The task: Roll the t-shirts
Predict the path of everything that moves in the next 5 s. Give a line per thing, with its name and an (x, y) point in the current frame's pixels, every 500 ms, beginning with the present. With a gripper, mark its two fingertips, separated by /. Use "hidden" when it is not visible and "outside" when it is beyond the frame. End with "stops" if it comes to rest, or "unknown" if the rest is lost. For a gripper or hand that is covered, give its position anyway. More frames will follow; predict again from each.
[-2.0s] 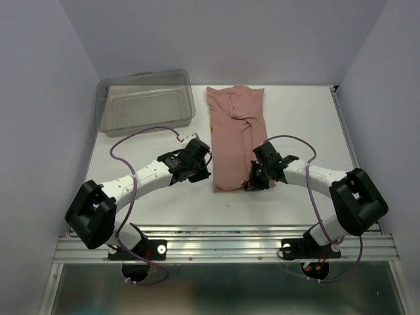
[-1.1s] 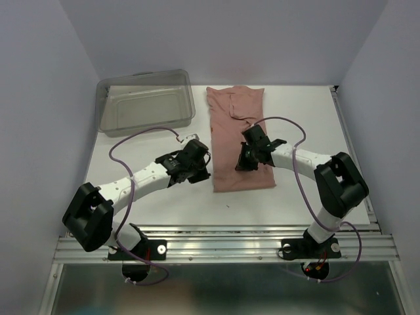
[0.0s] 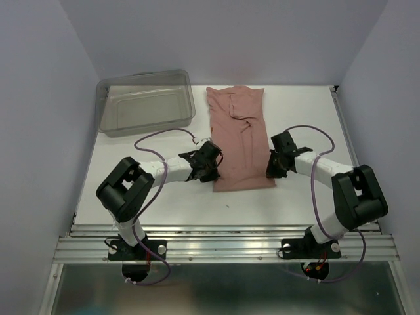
robot's left gripper: (217, 178)/(217, 178) (216, 172)/(217, 172) (211, 189)/(216, 188) (212, 190)/(218, 187) (213, 191)/(218, 189) (213, 191)/(218, 189) (218, 186)/(218, 186) (218, 188)/(218, 188) (215, 190)/(215, 190) (217, 183)/(217, 183) (214, 177)/(214, 177)
robot's right gripper: (268, 175)/(268, 175) (274, 169)/(280, 171) (272, 183)/(283, 189) (272, 183)/(279, 189) (272, 185)/(273, 186) (272, 186)/(272, 186) (272, 186)/(272, 186) (273, 188)/(273, 188) (275, 197)/(275, 197) (277, 189)/(277, 189) (277, 180)/(277, 180)

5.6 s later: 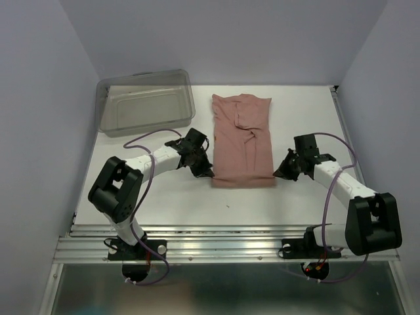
robot's left gripper: (213, 175)/(213, 175) (209, 173)/(217, 169) (212, 160)/(212, 160) (228, 171)/(228, 171) (225, 169)/(225, 169) (225, 163)/(225, 163) (216, 176)/(216, 176) (216, 169)/(216, 169) (215, 174)/(215, 174) (210, 170)/(210, 170) (207, 166)/(209, 165)
robot's right gripper: (275, 174)/(275, 174) (273, 161)/(279, 165) (276, 160)/(277, 160) (269, 173)/(269, 173) (270, 169)/(270, 169) (255, 170)/(255, 170) (256, 171)/(256, 171) (271, 167)/(271, 167) (272, 177)/(272, 177) (278, 183)/(278, 183) (268, 173)/(274, 174)

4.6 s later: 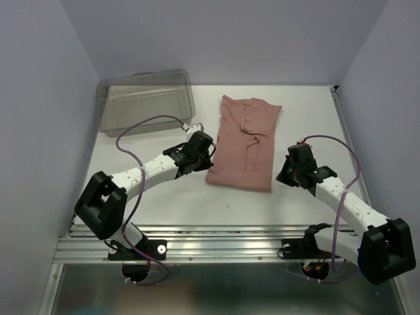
robot's left gripper: (209, 164)/(209, 164) (204, 175)/(211, 173) (204, 181)/(212, 179) (211, 178)/(213, 178) (213, 178)/(213, 178) (206, 181)/(215, 178) (206, 182)/(214, 180) (212, 183)/(212, 183) (213, 191)/(213, 191) (211, 197)/(211, 197) (211, 188)/(211, 188)
robot's right gripper: (277, 178)/(278, 178) (265, 178)/(274, 181) (265, 189)/(272, 193) (268, 189)/(270, 191) (268, 189)/(268, 189) (267, 187)/(275, 192) (269, 189)/(273, 192) (270, 190)/(270, 190) (270, 193)/(270, 193) (273, 199)/(273, 199) (273, 191)/(273, 191)

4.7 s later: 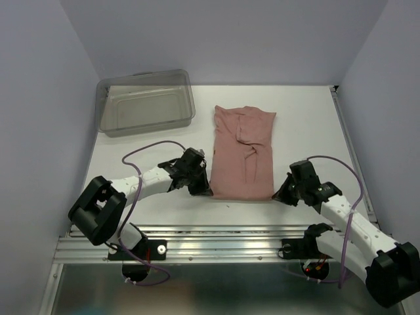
robot's left gripper: (212, 193)/(212, 193) (211, 184)/(211, 184) (211, 176)/(211, 176) (210, 174)/(210, 174) (199, 167)/(210, 165) (201, 161)/(213, 159) (203, 167)/(212, 166) (211, 166)/(212, 166) (216, 167)/(216, 167) (214, 188)/(214, 188) (210, 192)/(216, 191)
robot's right gripper: (273, 197)/(273, 197) (274, 187)/(274, 187) (274, 180)/(274, 180) (272, 177)/(272, 177) (271, 168)/(279, 171) (269, 168)/(274, 170) (267, 173)/(273, 175) (269, 172)/(269, 172) (271, 171)/(271, 171) (273, 187)/(273, 187) (273, 196)/(277, 199)

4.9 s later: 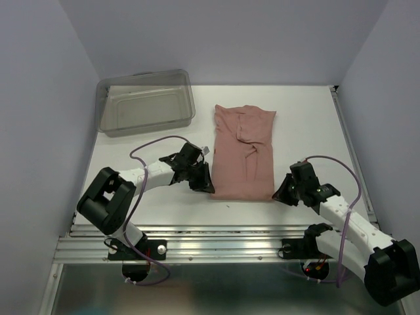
robot's left gripper: (213, 191)/(215, 191) (213, 176)/(213, 176) (218, 180)/(218, 180) (221, 176)/(221, 176) (223, 176)/(223, 176) (223, 176)/(223, 176) (219, 172)/(219, 172) (219, 181)/(219, 181) (216, 188)/(216, 188) (210, 181)/(216, 181) (207, 194)/(214, 192)
robot's right gripper: (273, 196)/(275, 197) (272, 182)/(273, 182) (270, 184)/(270, 184) (273, 185)/(273, 185) (254, 183)/(254, 183) (262, 189)/(262, 189) (269, 187)/(269, 187) (270, 189)/(271, 189) (270, 192)/(271, 192) (272, 193)/(279, 198) (271, 200)/(276, 203)

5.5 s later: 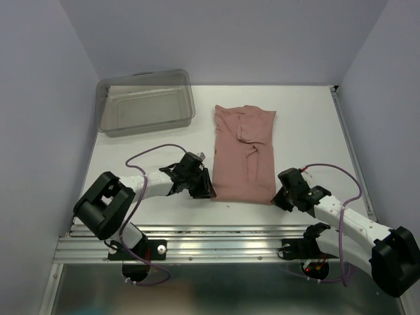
robot's left gripper: (210, 196)/(216, 195) (210, 197)/(215, 195) (210, 201)/(216, 196) (213, 201)/(218, 197) (215, 199)/(215, 199) (213, 197)/(213, 197) (212, 189)/(212, 189) (211, 184)/(211, 184) (212, 175)/(212, 175) (210, 197)/(210, 197) (211, 199)/(212, 199)
robot's right gripper: (273, 201)/(273, 201) (273, 201)/(273, 201) (273, 201)/(273, 201) (273, 201)/(273, 201) (273, 201)/(273, 201) (273, 200)/(273, 200) (272, 195)/(272, 195) (272, 190)/(272, 190) (273, 184)/(273, 184) (271, 194)/(271, 194) (272, 197)/(272, 197)

